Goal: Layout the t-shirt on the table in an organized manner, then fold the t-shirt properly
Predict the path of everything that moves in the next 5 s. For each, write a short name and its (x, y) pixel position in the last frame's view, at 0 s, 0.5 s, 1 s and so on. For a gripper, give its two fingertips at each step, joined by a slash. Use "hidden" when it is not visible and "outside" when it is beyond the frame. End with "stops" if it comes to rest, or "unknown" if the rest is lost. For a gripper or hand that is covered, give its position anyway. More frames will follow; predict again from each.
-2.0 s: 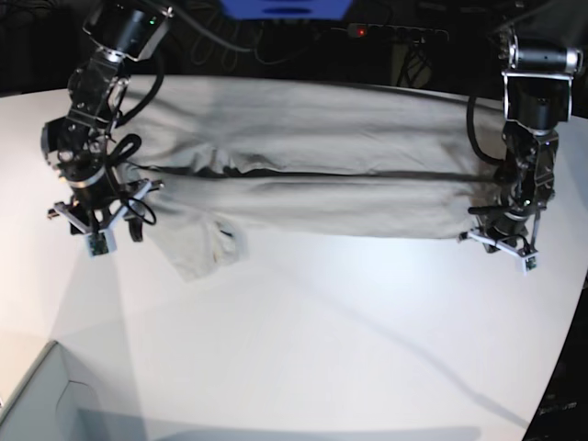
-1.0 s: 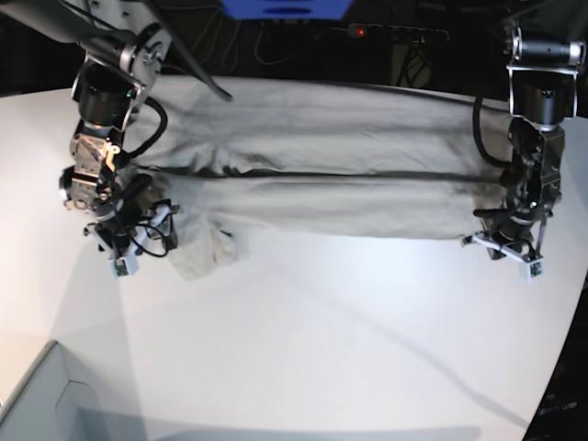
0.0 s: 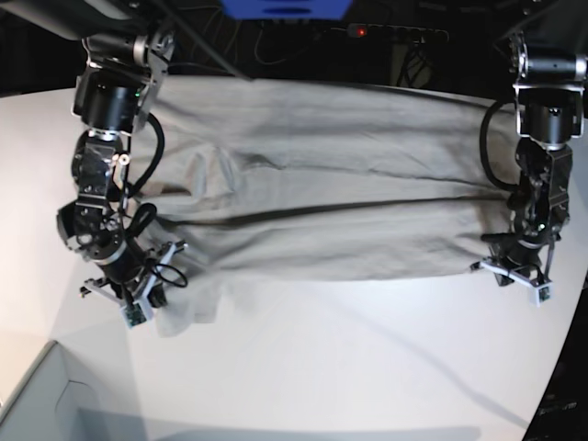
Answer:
grey t-shirt: (312, 186) (314, 188) (315, 184) (318, 171) (318, 168) (318, 168) (318, 168) (318, 168) (318, 168) (316, 179) (314, 184)
robot's left gripper: (504, 281)/(502, 281) (523, 288)/(522, 288) (523, 286)/(522, 287) (521, 274)/(520, 275) (520, 270)/(519, 271) (519, 270)/(518, 271) (519, 270)/(518, 271) (519, 270)/(518, 271) (519, 270)/(518, 271) (521, 270)/(519, 271) (523, 286)/(522, 287)
robot's right gripper: (162, 301)/(160, 301) (161, 306)/(159, 306) (168, 272)/(166, 273) (180, 206)/(178, 207) (216, 157)/(185, 172) (184, 185)/(153, 198) (190, 183)/(159, 196) (216, 162)/(188, 177) (207, 183)/(178, 195) (177, 230)/(176, 231) (165, 310)/(164, 311)

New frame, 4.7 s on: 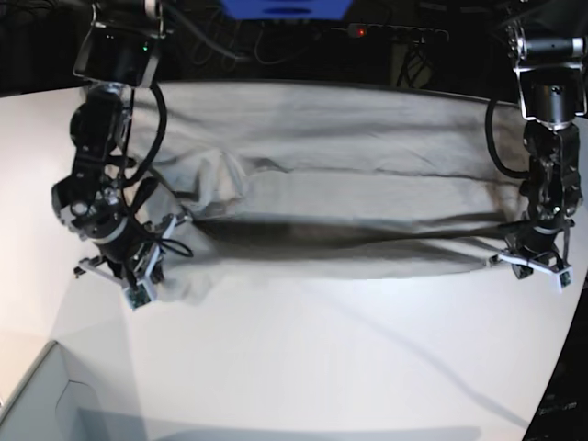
robot's right gripper: (160, 273)/(158, 274) (188, 324)/(187, 325) (228, 327)/(227, 328) (223, 335)/(222, 336) (206, 368)/(182, 383) (208, 283)/(182, 304) (209, 243)/(184, 261) (193, 250)/(167, 265) (203, 238)/(177, 253) (198, 245)/(185, 253) (194, 256)/(172, 268)

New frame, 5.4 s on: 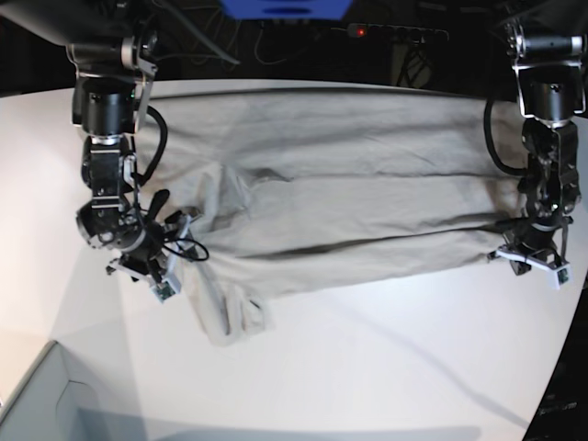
robot's left gripper: (520, 270)/(519, 270) (521, 270)/(520, 270) (521, 270)/(519, 270) (521, 270)/(519, 270) (521, 270)/(519, 270) (521, 270)/(520, 271) (521, 270)/(520, 271) (521, 271)/(520, 271) (524, 286)/(523, 286) (524, 287)/(523, 288) (540, 267)/(539, 268)
robot's right gripper: (194, 254)/(172, 267) (190, 256)/(176, 265) (190, 256)/(176, 264) (183, 255)/(166, 263) (190, 249)/(173, 258) (183, 254)/(171, 260) (181, 255)/(169, 262) (171, 277)/(169, 278) (144, 314)/(143, 314) (114, 297)/(113, 297) (118, 262)/(117, 263)

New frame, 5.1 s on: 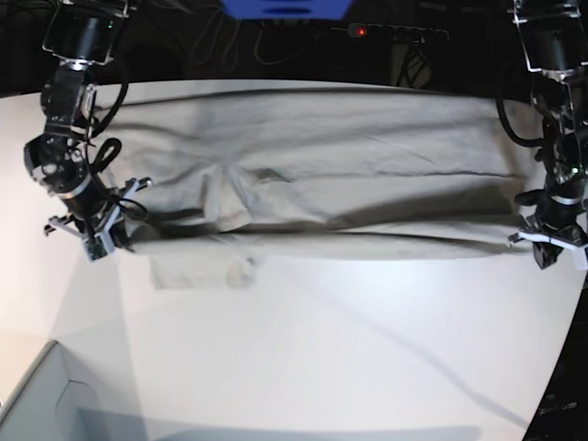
grey t-shirt: (309, 178) (307, 167) (304, 164) stops
robot's left gripper: (546, 262)/(545, 262) (552, 239)/(551, 239) (542, 226)/(541, 227) (533, 190)/(532, 190) (534, 194)/(533, 195) (536, 204)/(535, 205) (556, 257)/(555, 258) (539, 194)/(538, 194) (537, 184)/(525, 191) (532, 179)/(519, 186) (532, 179)/(519, 187)
robot's right gripper: (126, 244)/(125, 245) (110, 223)/(109, 224) (104, 215)/(102, 215) (117, 187)/(116, 187) (110, 184)/(109, 184) (122, 172)/(121, 172) (125, 165)/(124, 166) (118, 161)/(105, 166) (118, 201)/(88, 212) (160, 253)/(132, 263) (171, 239)/(145, 248)

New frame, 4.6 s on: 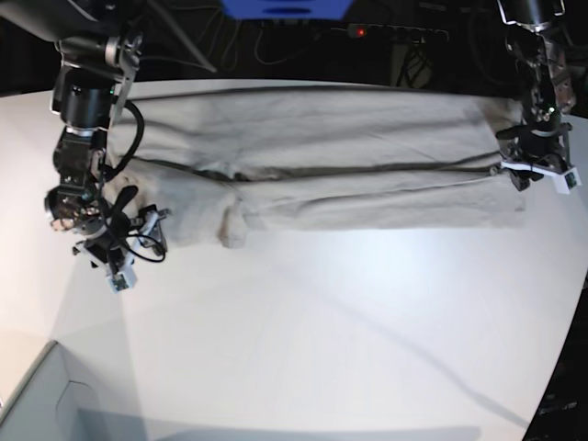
robot's left gripper: (532, 179)/(519, 186) (532, 179)/(519, 187) (532, 179)/(519, 187) (534, 180)/(521, 187) (534, 181)/(521, 188) (540, 182)/(527, 190) (541, 174)/(518, 187) (548, 183)/(518, 200) (541, 157)/(509, 174) (534, 156)/(510, 170) (525, 168)/(513, 176)
robot's right gripper: (163, 250)/(135, 259) (170, 240)/(148, 247) (138, 248)/(137, 248) (141, 168)/(139, 169) (143, 137)/(141, 138) (159, 117)/(147, 123) (98, 138)/(75, 143) (181, 133)/(157, 142) (190, 133)/(167, 140) (189, 137)/(166, 145) (187, 143)/(164, 151)

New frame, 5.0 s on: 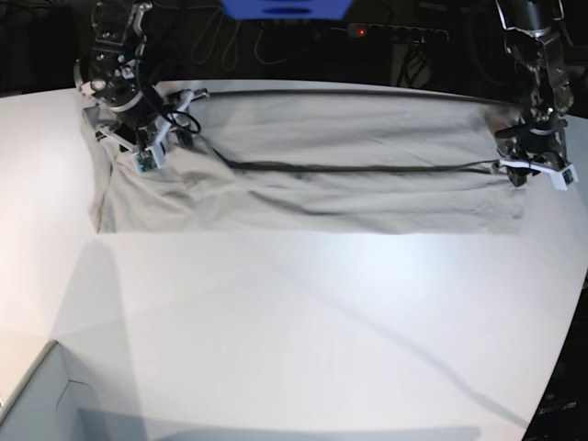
grey t-shirt: (305, 163) (302, 164) (301, 180) (260, 180) (250, 180) (241, 180) (239, 180) stops
robot's left gripper: (525, 168)/(513, 176) (509, 179)/(506, 180) (513, 230)/(510, 231) (358, 219)/(355, 219) (269, 209)/(265, 208) (257, 195)/(254, 193) (243, 206)/(218, 195) (298, 194)/(273, 186) (229, 141)/(208, 126) (290, 176)/(265, 161) (455, 198)/(433, 199)
robot's right gripper: (187, 143)/(164, 151) (187, 148)/(165, 155) (186, 153)/(164, 160) (186, 157)/(164, 164) (186, 158)/(164, 165) (186, 158)/(164, 165) (186, 158)/(164, 165) (186, 158)/(164, 166) (181, 161)/(159, 169) (123, 190)/(90, 196) (110, 188)/(80, 188)

